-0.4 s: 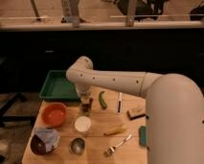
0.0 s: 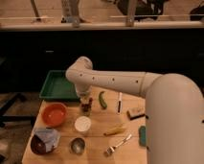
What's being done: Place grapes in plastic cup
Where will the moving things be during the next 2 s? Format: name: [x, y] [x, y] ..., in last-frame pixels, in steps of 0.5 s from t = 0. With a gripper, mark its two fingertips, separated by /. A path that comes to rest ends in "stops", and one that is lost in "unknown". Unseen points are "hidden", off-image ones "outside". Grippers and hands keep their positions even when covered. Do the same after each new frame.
dark red grape bunch: [87, 105] [87, 105] [92, 105] stops
robot gripper: [86, 114]/[89, 108] [85, 114]/[89, 108] [85, 113]/[89, 103] [85, 114]/[89, 101] [85, 114]/[89, 101]

